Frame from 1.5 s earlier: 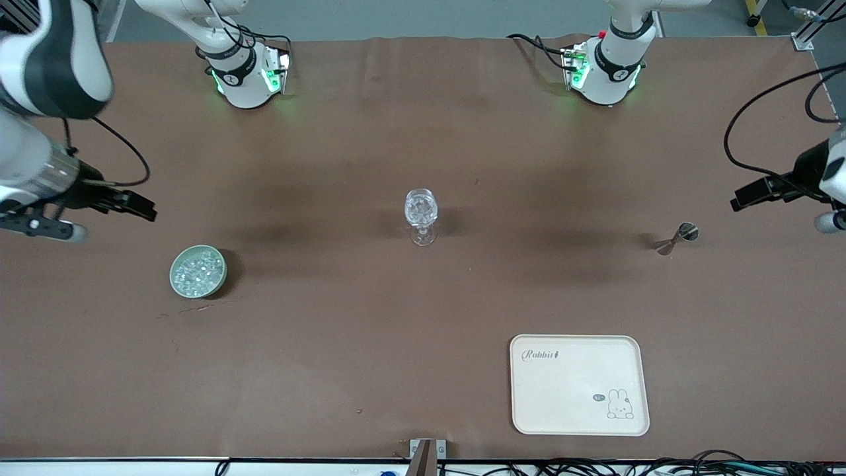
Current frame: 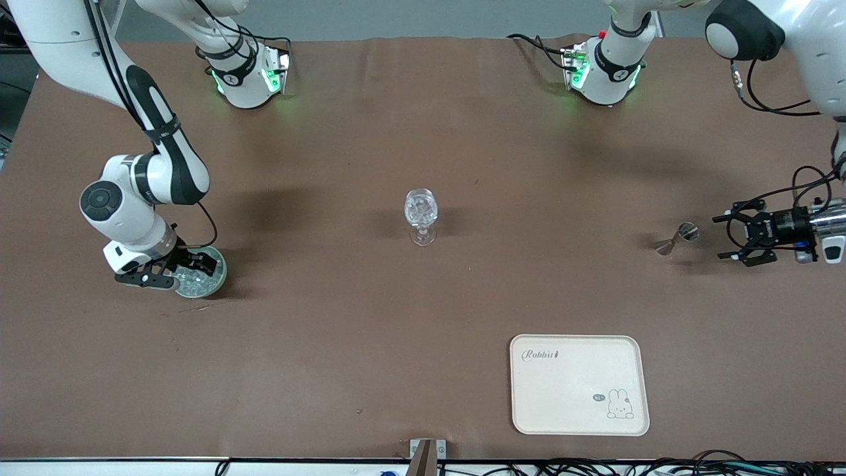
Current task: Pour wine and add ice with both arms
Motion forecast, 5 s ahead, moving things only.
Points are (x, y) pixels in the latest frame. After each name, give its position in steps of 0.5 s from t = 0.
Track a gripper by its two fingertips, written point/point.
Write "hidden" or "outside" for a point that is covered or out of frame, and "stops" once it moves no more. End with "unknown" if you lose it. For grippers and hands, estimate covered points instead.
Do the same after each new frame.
metal jigger: (678, 238) (678, 238) (678, 238) (677, 237) (677, 237) (676, 230) (671, 221) (657, 214) (638, 214) (602, 212) (554, 209)
robot's left gripper: (720, 255)/(714, 222) (691, 257)/(683, 225) (681, 258)/(670, 227) (676, 253)/(667, 229) (670, 244)/(667, 237) (667, 235)/(665, 227) (664, 230)/(662, 222) (649, 221)/(648, 213) (638, 221)/(637, 212) (597, 222)/(597, 214) (541, 217)/(542, 208)
robot's right gripper: (174, 268)/(208, 272) (178, 268)/(211, 272) (194, 270)/(209, 273) (191, 268)/(206, 271) (175, 267)/(191, 271) (147, 266)/(165, 270) (98, 246)/(118, 251) (62, 220)/(84, 224) (33, 198)/(57, 202) (39, 198)/(63, 202) (40, 198)/(64, 202)

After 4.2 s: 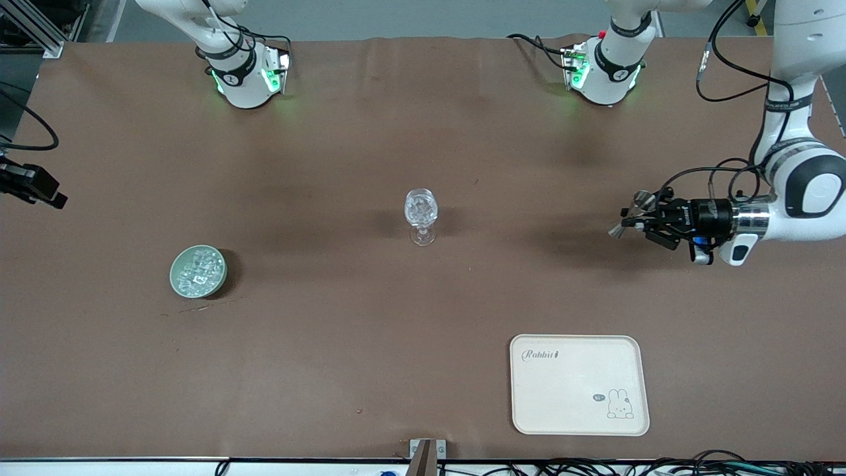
metal jigger: (631, 214) (583, 211) (536, 207) (489, 204) (470, 204) (452, 205) (442, 206) (446, 209) stops
robot's left gripper: (623, 222)/(622, 213) (578, 221)/(578, 212) (527, 215)/(528, 206) (485, 216)/(486, 207) (459, 217)/(459, 209) (445, 217)/(446, 209) (445, 219)/(447, 212) (445, 218)/(447, 210) (447, 217)/(449, 210) stops

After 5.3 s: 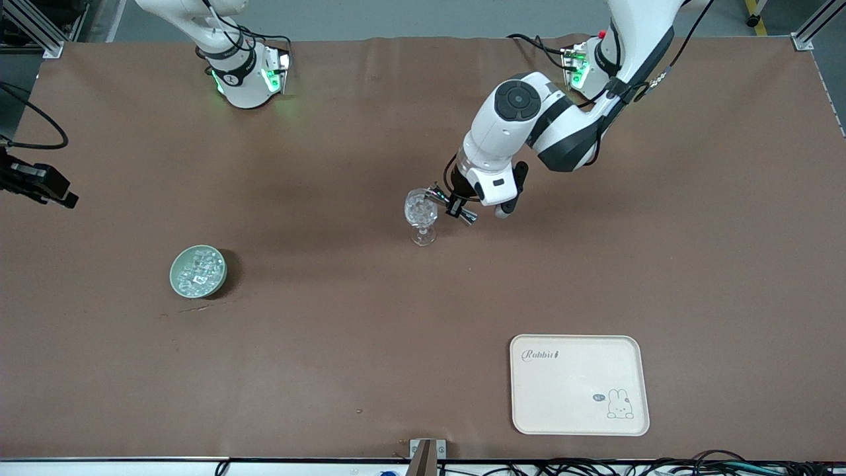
metal jigger: (452, 206) (447, 204) (457, 204) (506, 224) (559, 273) (574, 316) (585, 339) (595, 362) (597, 372) (596, 376) (593, 377)
robot's left gripper: (449, 212)/(452, 205) (446, 212)/(449, 204) (453, 215)/(454, 207) (509, 237)/(509, 228) (566, 284)/(565, 274) (577, 329)/(575, 319) (592, 358)/(588, 349) (598, 375)/(593, 365) (599, 382)/(593, 374) (592, 386)/(587, 378) (582, 386)/(576, 378)
robot's right gripper: (50, 199)/(73, 202) (50, 199)/(73, 202) (50, 199)/(73, 202) (104, 197)/(126, 200) (273, 175)/(292, 182) (378, 190)/(393, 199) (401, 196)/(415, 205) (408, 191)/(423, 199) (409, 191)/(424, 199) (405, 188)/(430, 202) (402, 187)/(431, 204)

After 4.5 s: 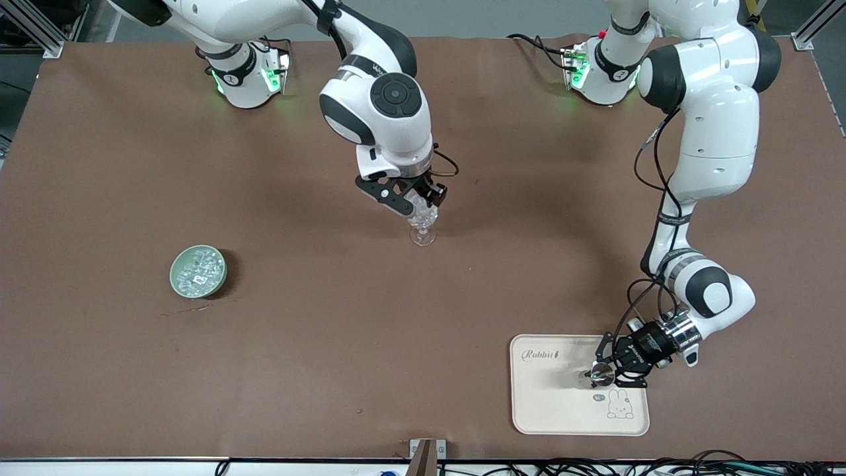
robot's left gripper: (593, 386)/(587, 377) (582, 386)/(577, 378) (595, 395)/(576, 365) (607, 379)/(589, 341) (618, 351)/(611, 314) (661, 336)/(665, 300) (695, 352)/(696, 313) (742, 314)/(765, 293) (725, 263)/(775, 261) (722, 201)/(777, 203) (696, 189)/(749, 192)
robot's right gripper: (405, 188)/(430, 202) (404, 188)/(432, 204) (310, 189)/(352, 211) (121, 214)/(172, 232) outside/(58, 190) (5, 180)/(64, 189) (1, 181)/(62, 187) stops

